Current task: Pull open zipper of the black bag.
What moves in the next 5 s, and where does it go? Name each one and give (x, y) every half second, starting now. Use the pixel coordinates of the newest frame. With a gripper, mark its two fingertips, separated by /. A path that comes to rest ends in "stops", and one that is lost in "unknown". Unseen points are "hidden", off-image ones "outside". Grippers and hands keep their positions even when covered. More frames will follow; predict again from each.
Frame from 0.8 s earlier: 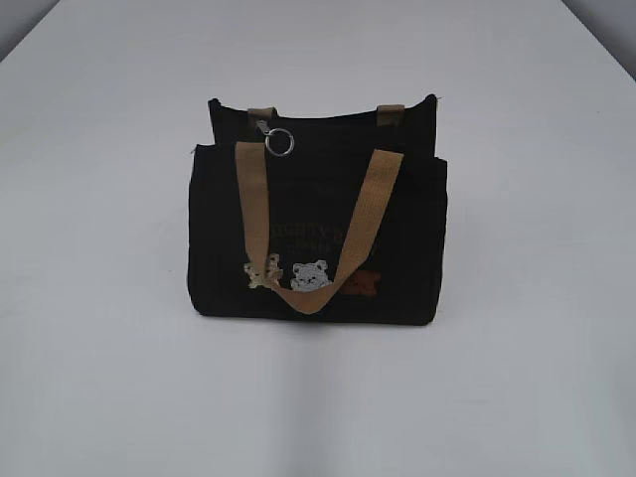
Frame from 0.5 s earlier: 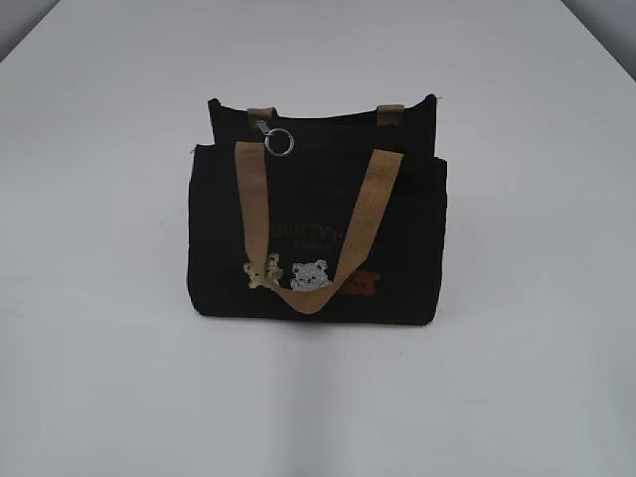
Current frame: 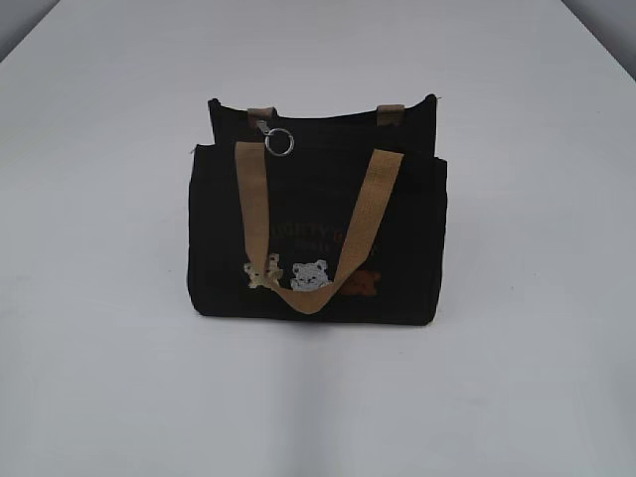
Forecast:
silver ring zipper pull: (276, 139) (276, 139) (276, 139) (278, 139) (279, 138) (277, 138) (274, 138) (288, 140) (337, 146) (386, 153) (420, 156)
robot's left gripper: outside outside (161, 167)/(178, 196) (258, 187)/(261, 193) (258, 188)/(261, 193) (259, 188)/(261, 192) (257, 187)/(259, 191) (257, 187)/(259, 191) (258, 188)/(260, 193) (255, 189)/(258, 194) (220, 194)/(242, 209)
robot's right gripper: outside outside outside outside (423, 110)/(441, 80) (283, 160)/(292, 130) (269, 160)/(282, 137) (274, 156)/(284, 138) (401, 144)/(411, 132) (450, 169)/(464, 162) (444, 174)/(481, 160)

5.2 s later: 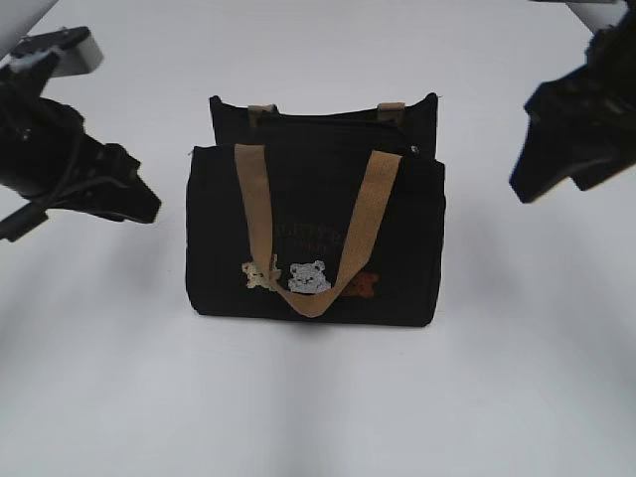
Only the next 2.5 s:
robot's left gripper: (156, 207)/(178, 212) outside outside outside outside outside
robot's right gripper: (511, 193)/(561, 183) outside outside outside outside outside

